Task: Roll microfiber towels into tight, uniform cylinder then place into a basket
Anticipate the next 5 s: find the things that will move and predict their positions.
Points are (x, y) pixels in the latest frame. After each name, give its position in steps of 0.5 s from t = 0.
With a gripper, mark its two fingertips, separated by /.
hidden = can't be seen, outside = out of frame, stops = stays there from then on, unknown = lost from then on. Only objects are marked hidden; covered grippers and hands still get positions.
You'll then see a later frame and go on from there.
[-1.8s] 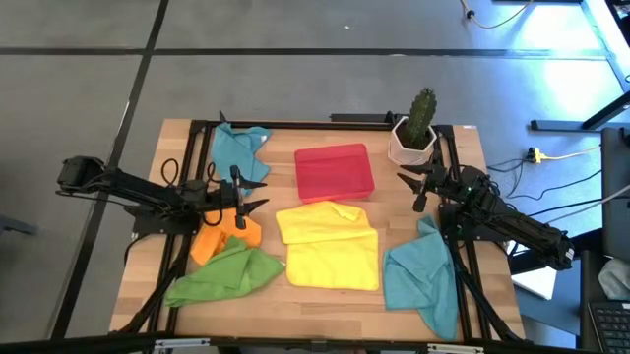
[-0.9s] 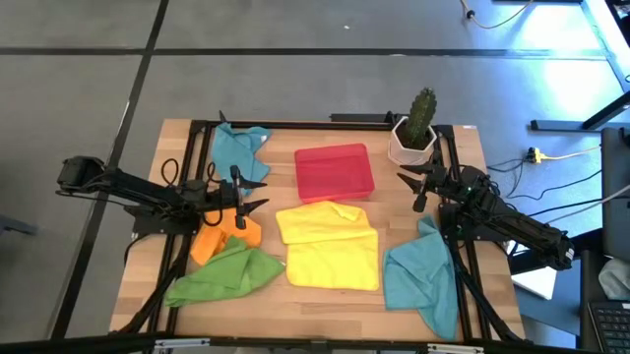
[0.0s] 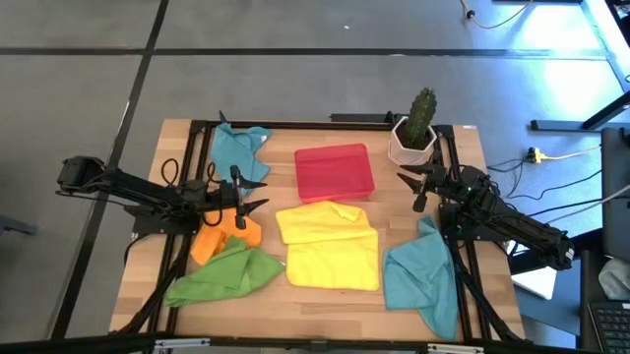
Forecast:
robot's left gripper: (268, 186)/(270, 199) (268, 186)/(270, 199) (268, 206)/(263, 220) (284, 218)/(281, 233) (306, 227)/(304, 242) (301, 258)/(296, 272) (295, 273)/(289, 286) (293, 276)/(288, 285) (297, 268)/(297, 269) (304, 258)/(304, 258) (307, 236)/(307, 236)

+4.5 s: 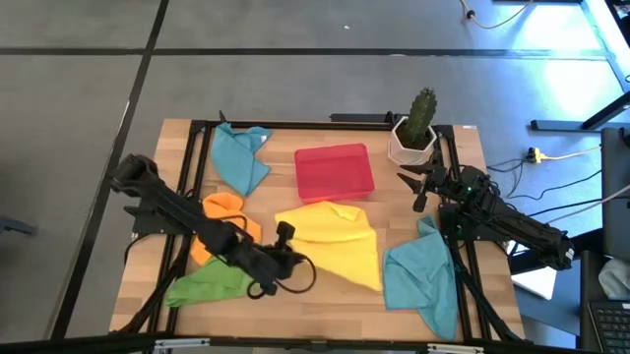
yellow microfiber towel: (334, 241) (334, 241) (334, 238) (334, 238) (334, 238) (334, 238) (334, 238) (334, 237) (334, 236) (333, 233) (329, 225)
robot's left gripper: (304, 258)/(304, 258) (307, 236)/(307, 236) (305, 220)/(305, 220) (306, 220)/(306, 220) (306, 220)/(306, 220) (306, 222)/(306, 222) (306, 222)/(306, 222) (306, 216)/(306, 216) stops
robot's right gripper: (397, 174)/(400, 166) (401, 185)/(401, 178) (418, 205)/(414, 196) (412, 217)/(408, 208) (392, 222)/(389, 212) (369, 262)/(365, 254) (358, 294)/(353, 285) (353, 284)/(353, 275) (360, 290)/(361, 282) (362, 288)/(363, 283) (368, 269)/(368, 268)

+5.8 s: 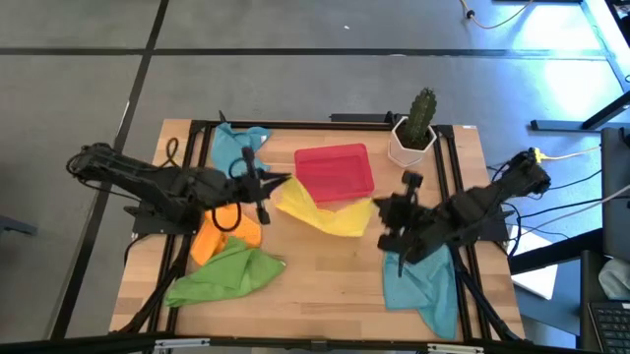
yellow microfiber towel: (323, 212) (329, 180) (334, 155) (349, 177) (340, 191) (349, 265) (351, 298) stops
red plastic basket: (334, 173) hidden hidden (334, 173) (334, 173) (334, 173) (334, 171) (335, 163) (337, 155) stops
robot's left gripper: (291, 173)/(291, 173) (287, 138)/(287, 138) (279, 106)/(279, 106) (278, 106)/(278, 106) (292, 168)/(292, 168) (306, 186)/(306, 186) (311, 204)/(311, 204) (309, 170)/(309, 170) (327, 213)/(327, 214) (340, 223)/(332, 237) (335, 249)/(325, 264)
robot's right gripper: (374, 198)/(374, 198) (389, 155)/(389, 155) (395, 120)/(395, 120) (386, 123)/(386, 123) (371, 190)/(371, 190) (383, 258)/(383, 258) (378, 278)/(378, 278) (377, 276)/(377, 276) (373, 268)/(373, 268) (360, 272)/(360, 272) (359, 272)/(359, 272)

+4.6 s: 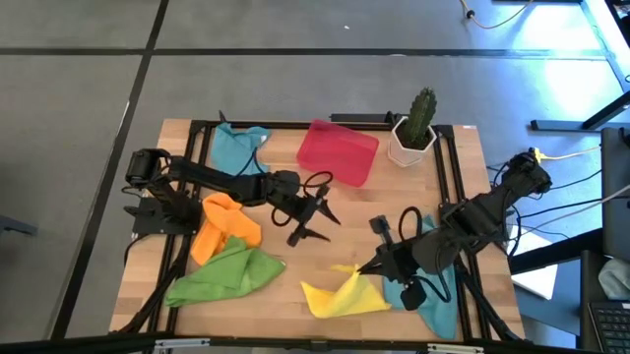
yellow microfiber towel: (348, 297) (348, 297) (348, 296) (348, 295) (340, 254) (325, 177) (325, 199) (320, 246) (320, 241) (320, 235) (319, 233)
robot's left gripper: (339, 227)/(330, 243) (334, 253)/(324, 267) (337, 253)/(330, 269) (337, 259)/(334, 265) (317, 200)/(317, 200) (278, 146)/(278, 146) (277, 212)/(277, 212) (278, 277)/(278, 277) (280, 239)/(280, 239) (287, 216)/(287, 216) (287, 206)/(287, 206)
robot's right gripper: (360, 275)/(360, 275) (359, 272)/(359, 272) (359, 271)/(359, 271) (360, 270)/(360, 270) (366, 216)/(366, 216) (378, 146)/(378, 146) (367, 218)/(367, 218) (370, 291)/(370, 290) (364, 256)/(364, 256) (367, 225)/(367, 225) (362, 215)/(362, 215)

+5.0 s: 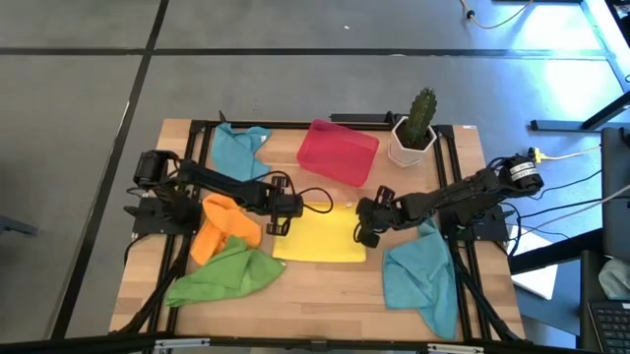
robot's left gripper: (287, 206)/(287, 206) (287, 194)/(287, 201) (292, 216)/(292, 224) (285, 233)/(284, 240) (258, 247)/(257, 254) (271, 238)/(270, 245) (277, 222)/(275, 228) (277, 212)/(273, 216) (281, 209)/(277, 214) stops
robot's right gripper: (362, 215)/(363, 214) (364, 213)/(367, 206) (350, 250)/(351, 242) (352, 248)/(353, 242) (359, 246)/(360, 243) (367, 223)/(368, 220) (355, 234)/(356, 231) (354, 234)/(355, 231) stops

